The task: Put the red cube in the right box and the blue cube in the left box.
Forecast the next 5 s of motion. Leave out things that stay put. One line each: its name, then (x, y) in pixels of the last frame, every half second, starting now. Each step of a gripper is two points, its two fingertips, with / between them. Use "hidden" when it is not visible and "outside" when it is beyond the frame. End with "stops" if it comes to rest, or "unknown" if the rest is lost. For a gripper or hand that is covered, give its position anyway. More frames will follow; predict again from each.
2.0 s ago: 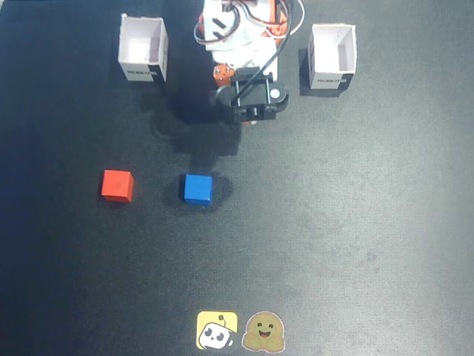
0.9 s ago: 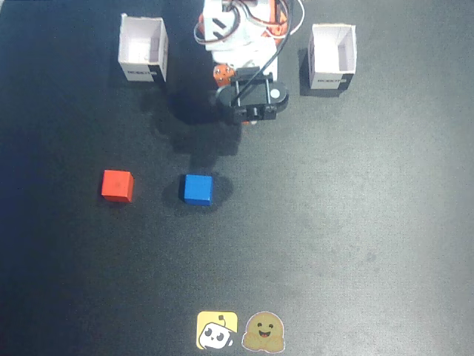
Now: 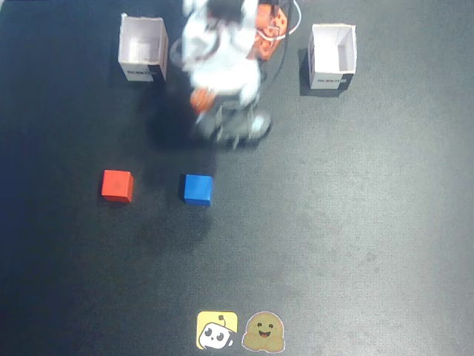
red cube: (118, 186) (118, 186) hidden hidden hidden (118, 186) (119, 186) (120, 186) (123, 180) (130, 167) (169, 153)
gripper: (225, 147)/(225, 147) (182, 174)/(182, 174) (139, 175)/(131, 174) (126, 188)/(102, 183) (125, 195)/(96, 190) (126, 198)/(94, 192) (141, 195)/(106, 188) (139, 194)/(107, 188) (134, 197)/(112, 191) (144, 180)/(122, 174) (181, 165)/(158, 162)

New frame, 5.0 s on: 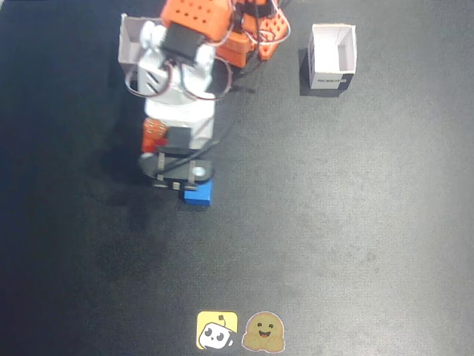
red cube: (169, 153) (162, 138) (140, 101) (130, 71) (121, 45) (123, 38) (122, 32) hidden hidden hidden (149, 45)
gripper: (181, 165)/(158, 162) (181, 151)/(157, 147) (155, 113)/(133, 104) (144, 80)/(126, 67) (131, 57)/(119, 39) (137, 51)/(128, 32) (133, 44)/(128, 24) (131, 43)/(125, 17) (125, 49)/(125, 47) (152, 84)/(152, 84) (204, 106)/(204, 106)

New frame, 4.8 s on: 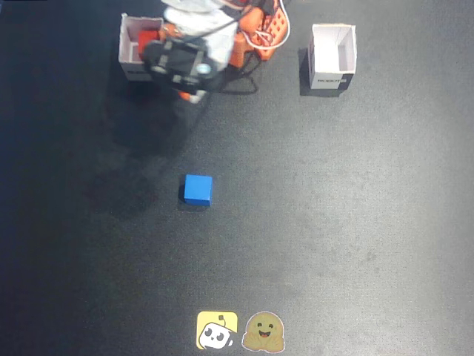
blue cube: (199, 190) (199, 190) (199, 190) (199, 190) (199, 190) (199, 190) (199, 190) (200, 190) (203, 189) (212, 173) (237, 133)
gripper: (189, 100)/(189, 100) (222, 120)/(222, 120) (233, 132)/(233, 132) (222, 164)/(222, 164) (214, 186)/(198, 186) (213, 195)/(182, 194) (214, 199)/(180, 198) (215, 202)/(186, 201) (216, 201)/(193, 201) (221, 193)/(200, 192) (247, 157)/(225, 156)

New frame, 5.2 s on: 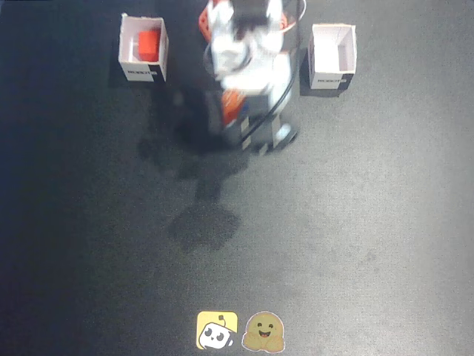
blue cube: (250, 113) (294, 88) (326, 67) (338, 54) (347, 44) (341, 47) (325, 57) stops
gripper: (260, 135)/(238, 136) (303, 96)/(282, 103) (340, 68)/(323, 82) (352, 46)/(339, 62) (351, 40)/(340, 57) (353, 41)/(339, 62) (355, 47)/(353, 50) (334, 72)/(334, 72) (289, 110)/(289, 110) (257, 118)/(257, 118) (252, 125)/(252, 125)

